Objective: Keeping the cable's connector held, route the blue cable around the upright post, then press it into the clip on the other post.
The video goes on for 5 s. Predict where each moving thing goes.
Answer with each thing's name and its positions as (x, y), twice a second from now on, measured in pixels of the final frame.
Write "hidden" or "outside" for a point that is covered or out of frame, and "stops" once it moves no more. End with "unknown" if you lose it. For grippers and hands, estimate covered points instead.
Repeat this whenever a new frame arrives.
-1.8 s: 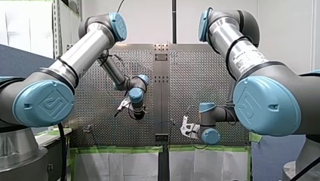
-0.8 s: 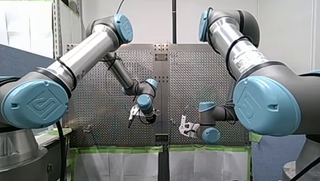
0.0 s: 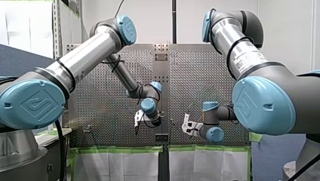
robot's left gripper: (159, 123) (163, 127) (159, 126) (161, 125) (160, 125) (160, 126) (162, 125) stops
robot's right gripper: (192, 126) (190, 127) (195, 128) (196, 129) (196, 129) (201, 129) stops

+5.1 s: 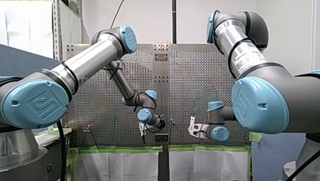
robot's right gripper: (201, 130) (201, 130) (203, 129) (205, 134) (205, 131) (205, 131) (205, 129) (205, 131) (206, 127) (206, 123) (208, 122)

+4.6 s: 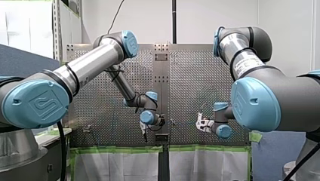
robot's left gripper: (164, 121) (162, 120) (162, 121) (162, 125) (167, 123) (168, 126) (170, 125) (170, 125) (171, 124) (173, 122) (177, 119)

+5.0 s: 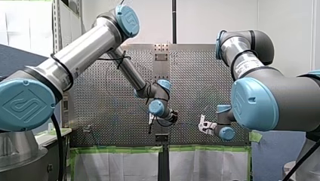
robot's left gripper: (177, 119) (170, 111) (162, 107) (155, 102) (148, 95) (142, 89) (141, 79) stops

